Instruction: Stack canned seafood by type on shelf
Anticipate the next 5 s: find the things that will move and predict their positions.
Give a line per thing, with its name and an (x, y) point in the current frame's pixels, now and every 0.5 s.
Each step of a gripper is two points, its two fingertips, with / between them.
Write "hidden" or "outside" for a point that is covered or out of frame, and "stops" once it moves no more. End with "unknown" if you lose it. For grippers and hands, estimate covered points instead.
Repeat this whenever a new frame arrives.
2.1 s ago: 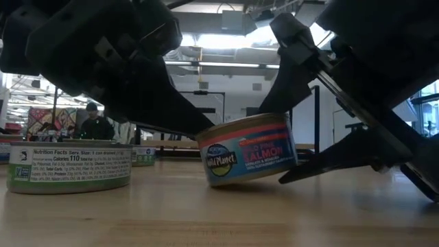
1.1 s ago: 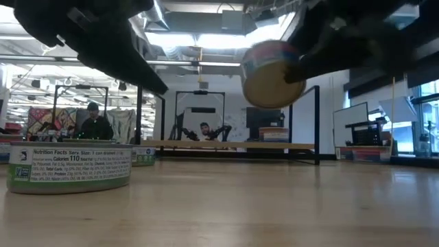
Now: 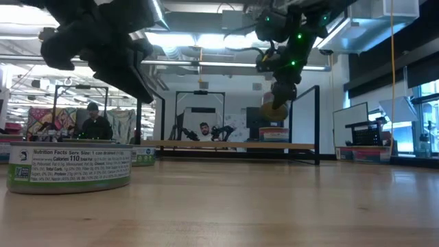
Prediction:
blue and pink salmon can: (274, 107) (273, 111) (273, 116) (272, 116) (273, 118) stops
green and white tuna can: (133, 156) (133, 156) (133, 156) (133, 156) (133, 156) (133, 156) (133, 156) (138, 156) (165, 158) (206, 160) (217, 161)
robot's left gripper: (150, 100)/(150, 100) (155, 102)/(155, 102) (155, 102)/(155, 102) (155, 102)/(154, 102) (154, 102)/(154, 102) (154, 102)/(154, 102) (154, 103)/(154, 103) (133, 136)/(132, 137) (166, 150)/(166, 150) (230, 150)/(230, 150) (196, 127)/(195, 127)
robot's right gripper: (273, 106)/(275, 99) (272, 111)/(273, 104) (273, 116)/(274, 108) (273, 118)/(274, 107) (277, 118)/(276, 106) (276, 114)/(274, 102) (250, 94)/(247, 89) (280, 143)/(274, 135) (300, 154)/(290, 144) (288, 146)/(279, 136) (272, 131)/(266, 125)

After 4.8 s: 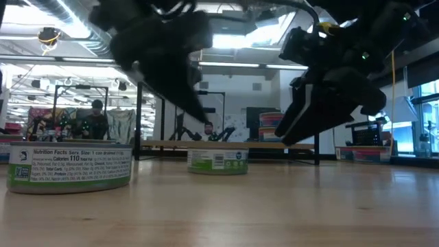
green and white tuna can: (217, 161) (217, 161) (219, 161) (223, 161) (229, 161) (228, 161) (226, 160) (226, 160) (217, 156) stops
robot's left gripper: (201, 120)/(201, 120) (199, 133)/(198, 133) (201, 132)/(200, 132) (200, 147)/(199, 147) (202, 162)/(201, 163) (200, 164)/(199, 165) (197, 162)/(196, 163) (198, 162)/(197, 162) (190, 159)/(190, 160) stops
robot's right gripper: (282, 140)/(275, 133) (267, 125)/(262, 120) (266, 124)/(261, 119) (271, 130)/(265, 123) (271, 130)/(264, 123) (261, 145)/(249, 131) (262, 146)/(245, 122) (259, 165)/(242, 138) (250, 164)/(235, 135) (242, 175)/(225, 143) (249, 185)/(231, 154)

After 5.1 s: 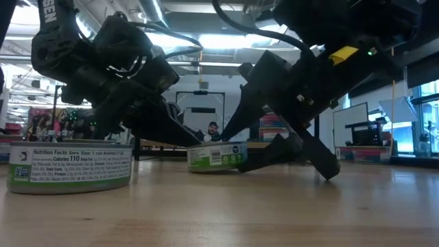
green and white tuna can: (217, 156) (216, 154) (215, 151) (219, 145) (225, 99) (211, 92) (200, 105) (188, 118) (179, 130) (181, 134) (181, 134)
robot's left gripper: (192, 158)/(191, 158) (192, 158)/(191, 158) (193, 156)/(192, 156) (192, 137)/(191, 137) (149, 137)/(148, 136) (119, 148)/(118, 148) stops
robot's right gripper: (247, 186)/(229, 156) (239, 181)/(223, 152) (233, 173)/(223, 155) (233, 148)/(228, 134) (236, 98)/(236, 88) (212, 95)/(213, 88) (192, 116)/(196, 111) (184, 125)/(188, 118) (179, 126)/(186, 116) (184, 119)/(193, 111) (191, 125)/(203, 123)

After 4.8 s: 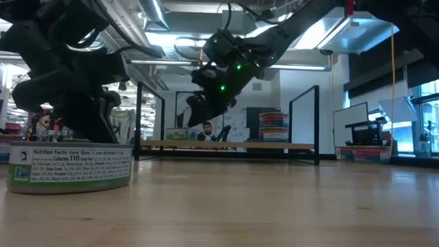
robot's left gripper: (117, 149)/(116, 149) (117, 149)/(116, 149) (127, 137)/(125, 137) (172, 99)/(172, 99) (192, 125)/(192, 126) (188, 130)/(189, 131) (183, 130)/(183, 131) (190, 88)/(190, 88) (120, 104)/(117, 103) (58, 106)/(52, 105) (52, 139)/(47, 139)
robot's right gripper: (191, 124)/(202, 120) (193, 127)/(205, 125) (195, 126)/(207, 123) (238, 106)/(245, 100) (271, 100)/(276, 97) (269, 98)/(274, 94) (270, 98)/(274, 95) (265, 94)/(268, 94) (251, 49)/(249, 62) (220, 36)/(218, 56) (190, 62)/(189, 81)

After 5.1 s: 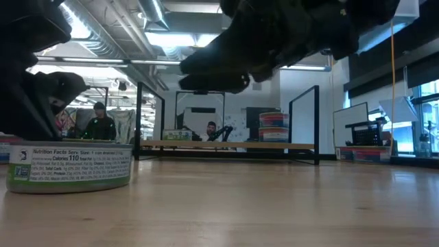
green and white tuna can: (70, 167) (66, 153) (66, 153) (68, 154) (71, 154) (71, 144) (70, 133) (139, 94) (180, 73) (184, 87) (184, 102)
robot's left gripper: (49, 142)/(43, 141) (41, 151)/(36, 150) (42, 150)/(36, 150) (44, 148)/(39, 148) (47, 147)/(41, 146) (48, 145)/(43, 144) (53, 141)/(47, 140) (66, 122)/(62, 121) (100, 124)/(99, 124) (110, 125)/(109, 124) (119, 127)/(118, 126)
robot's right gripper: (183, 67)/(181, 83) (123, 119)/(121, 91) (131, 155)/(116, 109) (122, 173)/(108, 123) (125, 179)/(111, 134) (114, 171)/(105, 130) (109, 154)/(107, 134) (160, 102)/(157, 89) (190, 79)/(192, 72) (197, 98)/(199, 93) (189, 105)/(192, 100)

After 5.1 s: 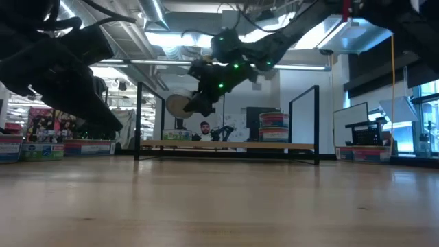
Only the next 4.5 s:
green and white tuna can: (180, 104) (180, 115) (181, 118) (180, 119) (178, 125) stops
robot's left gripper: (121, 127)/(120, 127) (122, 127)/(121, 127) (122, 127)/(121, 127) (122, 127)/(121, 127) (122, 127)/(121, 127) (113, 124)/(112, 124) (96, 121)/(96, 121) (78, 129)/(79, 130) (68, 134)/(69, 135) (58, 141)/(59, 142)
robot's right gripper: (186, 108)/(189, 103) (185, 117)/(188, 112) (187, 119)/(190, 113) (182, 121)/(186, 112) (183, 120)/(187, 110) (184, 81)/(186, 69) (218, 87)/(217, 80) (265, 128)/(259, 114) (267, 132)/(262, 119) (265, 132)/(260, 120)

